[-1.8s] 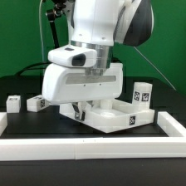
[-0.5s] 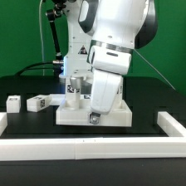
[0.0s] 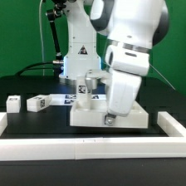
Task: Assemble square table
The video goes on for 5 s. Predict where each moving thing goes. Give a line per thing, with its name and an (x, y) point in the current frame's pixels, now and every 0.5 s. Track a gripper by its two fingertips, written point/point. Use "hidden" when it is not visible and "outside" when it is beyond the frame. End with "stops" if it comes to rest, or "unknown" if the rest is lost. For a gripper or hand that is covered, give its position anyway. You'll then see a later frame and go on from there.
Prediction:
white square tabletop with two legs: (109, 113) (118, 115) (127, 118) (133, 120) (132, 124) (130, 126) stops
gripper: (109, 123)/(108, 122) (125, 127)/(124, 126) (128, 129)/(127, 128) (138, 131)/(137, 130) (137, 136)/(132, 125) (120, 107)/(117, 98) (98, 95)/(101, 89) (69, 100)/(87, 96) (50, 98)/(76, 98) (36, 91)/(67, 94) (23, 90)/(55, 95)

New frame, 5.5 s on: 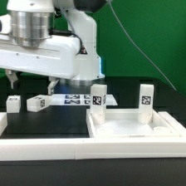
gripper: (19, 90)/(47, 95) (21, 90)/(46, 94) (22, 90)/(45, 92) (23, 91)/(44, 93) (24, 90)/(46, 90) (25, 93)/(46, 93) (25, 94)/(46, 94) (22, 95)/(42, 95) (23, 96)/(43, 98) (24, 98)/(44, 100) (28, 100)/(49, 102)

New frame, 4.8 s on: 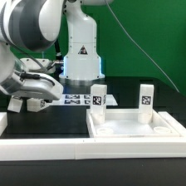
white table leg: (39, 103) (39, 103) (39, 103) (41, 104) (41, 104) (42, 93) (43, 85) (45, 83) (47, 83) (48, 85) (61, 87)
gripper: (27, 99)/(48, 101) (29, 101)/(50, 103) (29, 105)/(50, 104) (32, 105)/(52, 106) (37, 105)/(46, 106) (39, 94)/(50, 95) (35, 89)/(45, 89) (40, 85)/(52, 85) (37, 85)/(50, 85) (46, 81)/(60, 81) (60, 83)/(75, 83)

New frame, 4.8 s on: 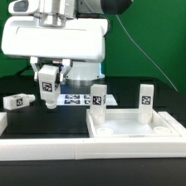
white table leg: (49, 86) (80, 88) (94, 90) (124, 89) (134, 93) (137, 94) (146, 94) (153, 96) (165, 98) (165, 102) (162, 105)
gripper: (44, 82)/(58, 83) (72, 85)/(88, 85) (89, 86)/(104, 86) (116, 86)/(133, 86) (120, 90)/(136, 89) (131, 91)/(147, 90) (140, 91)/(156, 90) (146, 91)/(161, 90) (162, 94)/(177, 93) (161, 97)/(176, 96) (155, 101)/(170, 100)

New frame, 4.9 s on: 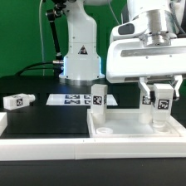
white table leg: (162, 105) (165, 108) (166, 110) (166, 110) (166, 110) (166, 110) (167, 110) (167, 110) (165, 110) (161, 111) (161, 111)
gripper: (155, 100)/(171, 100) (159, 104)/(174, 103) (159, 105)/(174, 105) (159, 106)/(174, 106) (150, 108)/(183, 106) (153, 97)/outside (150, 103)/(184, 100) (146, 104)/(179, 100) (145, 106)/(176, 102) (153, 105)/(168, 103) (153, 105)/(168, 104)

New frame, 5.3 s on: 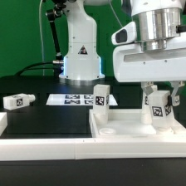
white table leg: (162, 111) (166, 111) (166, 111) (165, 111) (165, 111) (165, 111) (165, 111) (164, 110) (163, 111) (164, 112) (165, 112)
gripper: (157, 104)/(171, 105) (168, 104)/(177, 106) (169, 104)/(176, 106) (158, 104)/(182, 107) (153, 105)/(184, 106) (148, 106)/(183, 105) (149, 104)/(183, 102) (148, 105)/(175, 103) (154, 105)/(169, 104) (155, 107)/(171, 107) (154, 108)/(169, 108)

